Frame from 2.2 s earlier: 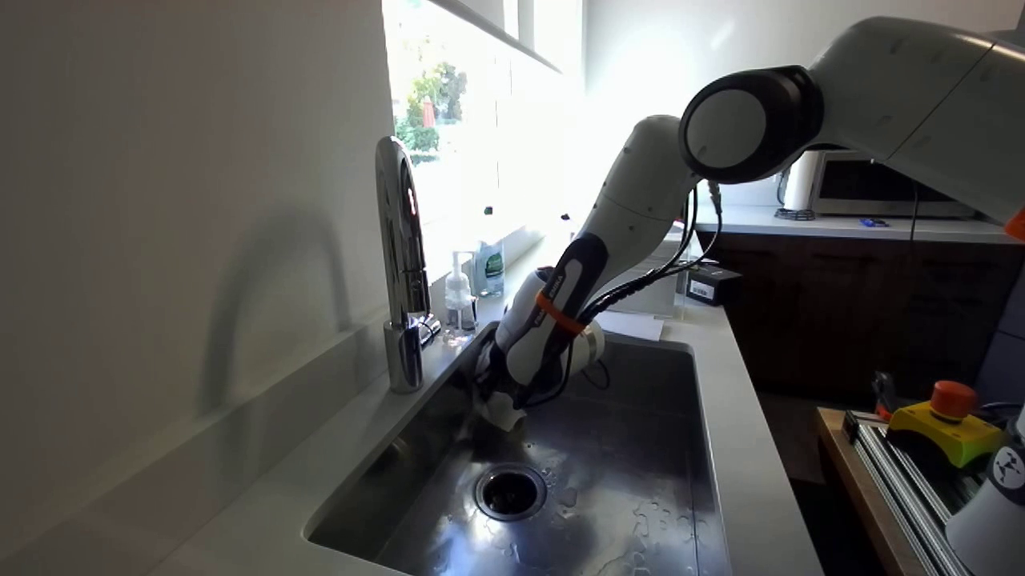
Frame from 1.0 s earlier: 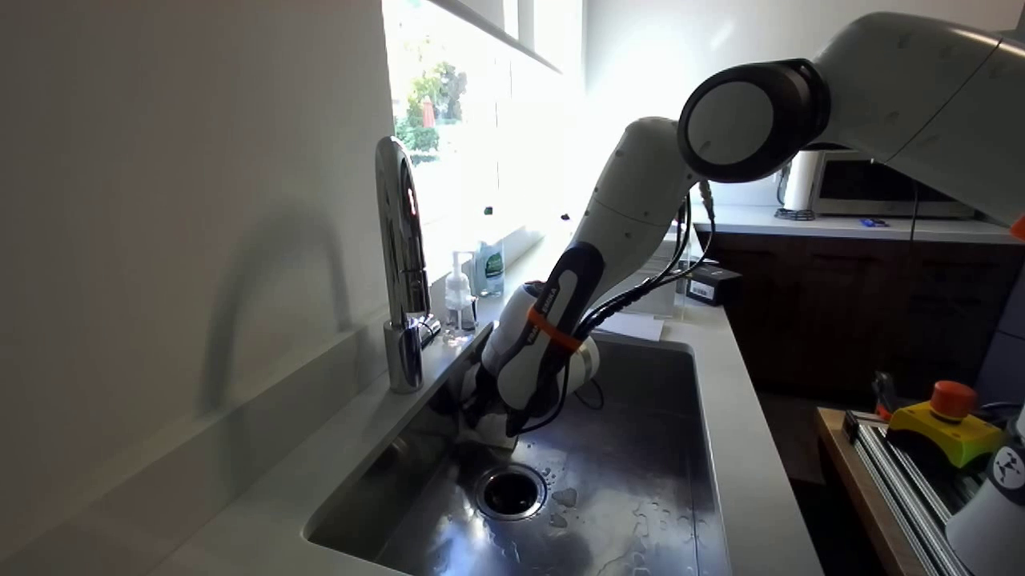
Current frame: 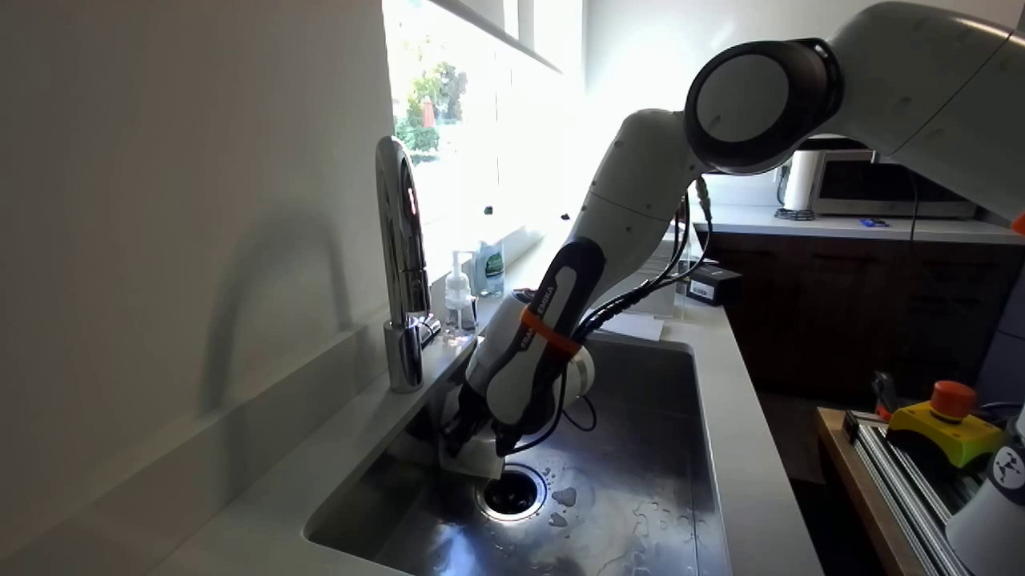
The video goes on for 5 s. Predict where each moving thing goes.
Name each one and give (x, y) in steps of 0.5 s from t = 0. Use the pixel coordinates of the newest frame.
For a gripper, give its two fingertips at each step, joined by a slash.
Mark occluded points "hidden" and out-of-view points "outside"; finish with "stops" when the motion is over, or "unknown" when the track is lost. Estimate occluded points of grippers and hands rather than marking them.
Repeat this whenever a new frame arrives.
white paper towel: (466, 446) (474, 435) (482, 417) (487, 406) (477, 430) (464, 451) (455, 466) (466, 449) (477, 424) (470, 439) (454, 465)
gripper: (452, 451)/(452, 451) (467, 424)/(466, 424) (479, 396)/(479, 396) (479, 394)/(478, 395) (465, 421)/(465, 421) (450, 447)/(450, 448) (437, 470)/(436, 470) (453, 443)/(453, 444) (474, 408)/(473, 408) (466, 423)/(466, 423) (446, 458)/(446, 459)

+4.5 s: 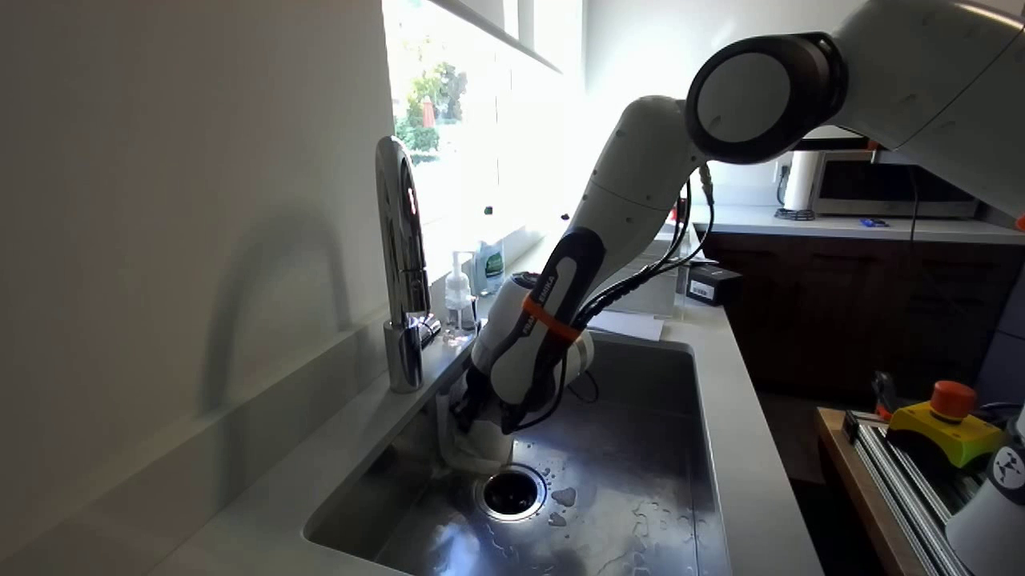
white paper towel: (469, 440) (453, 467) (449, 476) (465, 448) (473, 434) (462, 450) (452, 467) (454, 460) (468, 427) (482, 395) (491, 360)
gripper: (465, 426)/(464, 426) (445, 460)/(445, 460) (441, 475)/(440, 475) (464, 426)/(463, 427) (468, 417)/(468, 418) (453, 453)/(452, 454) (442, 478)/(441, 479) (451, 448)/(450, 448) (467, 416)/(466, 416) (480, 378)/(479, 378) (488, 344)/(488, 344)

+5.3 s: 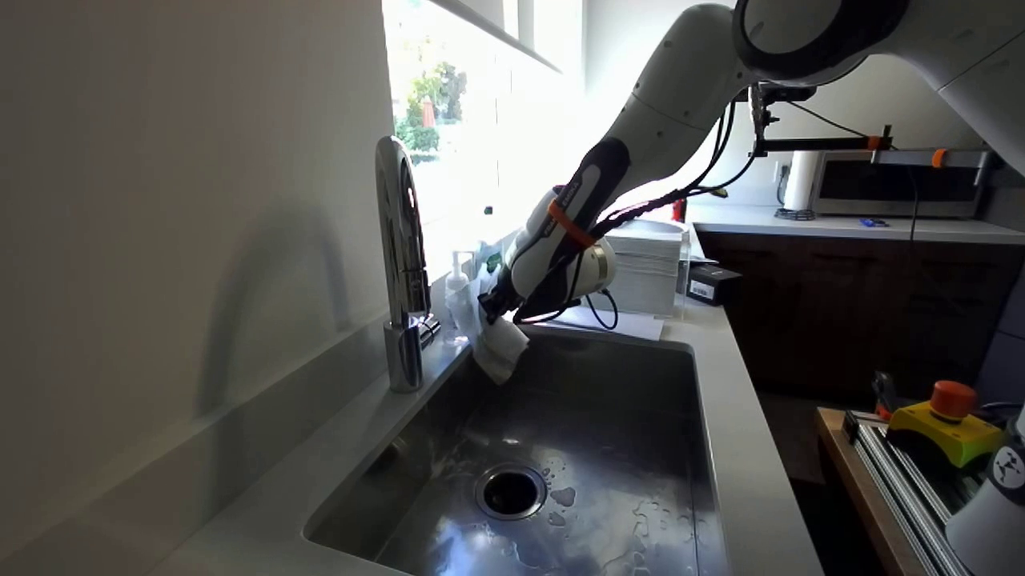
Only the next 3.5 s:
white paper towel: (495, 338) (499, 299) (500, 290) (499, 284) stops
gripper: (490, 322)/(489, 323) (501, 283)/(500, 283) (516, 273)/(516, 273) (520, 276)/(518, 276) (529, 274)/(508, 276) (529, 269)/(495, 272) (536, 260)/(502, 263) (554, 255)/(520, 261)

